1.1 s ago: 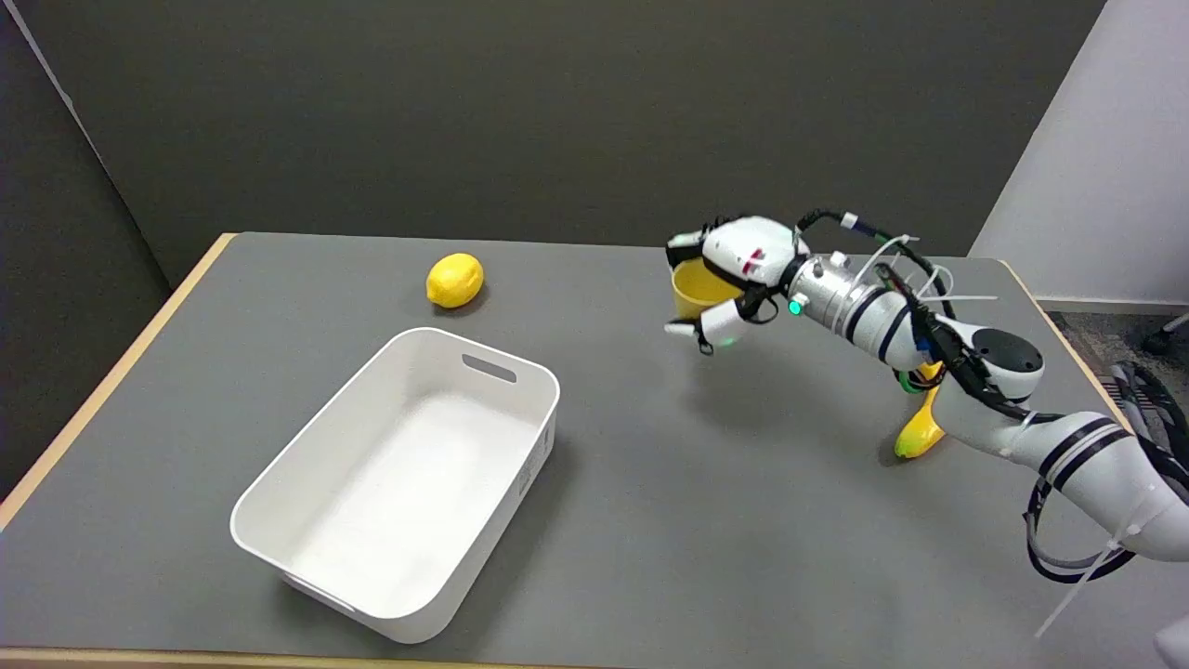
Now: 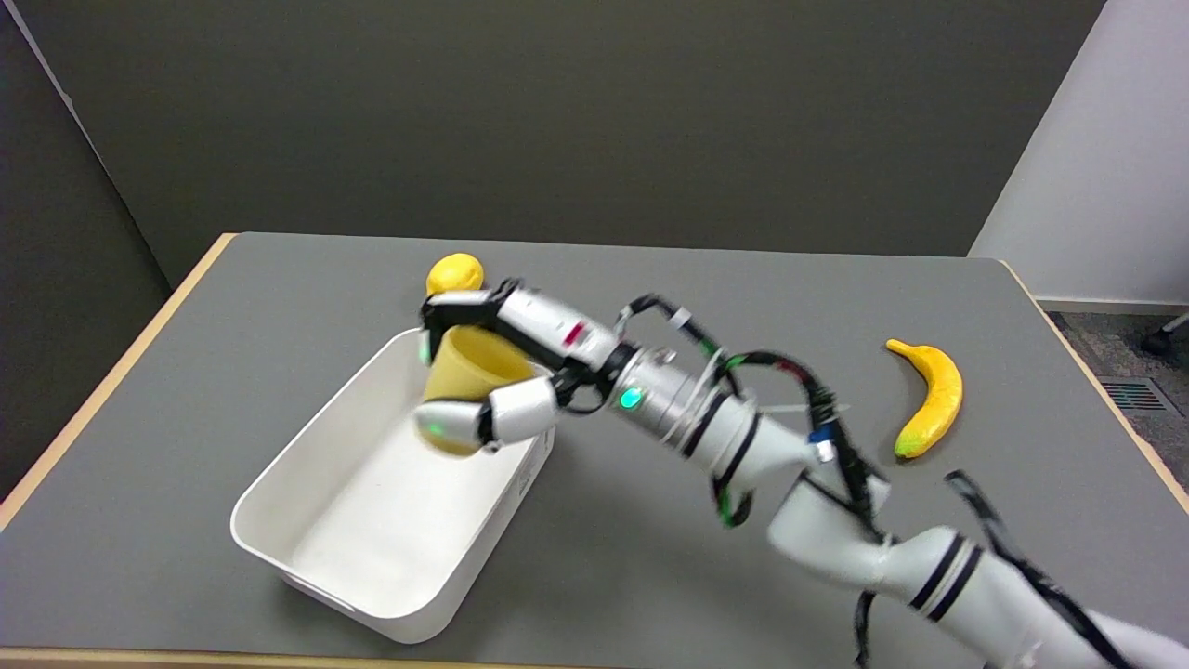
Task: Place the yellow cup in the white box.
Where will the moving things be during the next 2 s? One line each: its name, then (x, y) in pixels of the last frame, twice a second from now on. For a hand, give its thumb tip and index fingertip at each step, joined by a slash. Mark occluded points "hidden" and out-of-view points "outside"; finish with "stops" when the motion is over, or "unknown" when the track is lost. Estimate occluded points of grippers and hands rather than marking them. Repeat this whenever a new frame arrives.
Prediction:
yellow cup: (470, 390) (405, 416) (350, 454) (338, 523) (329, 526)
white robot hand: (418, 416)/(425, 353) (346, 443)/(359, 381) (287, 467)/(299, 385) (303, 448)/(293, 286) (379, 331)/(388, 188)

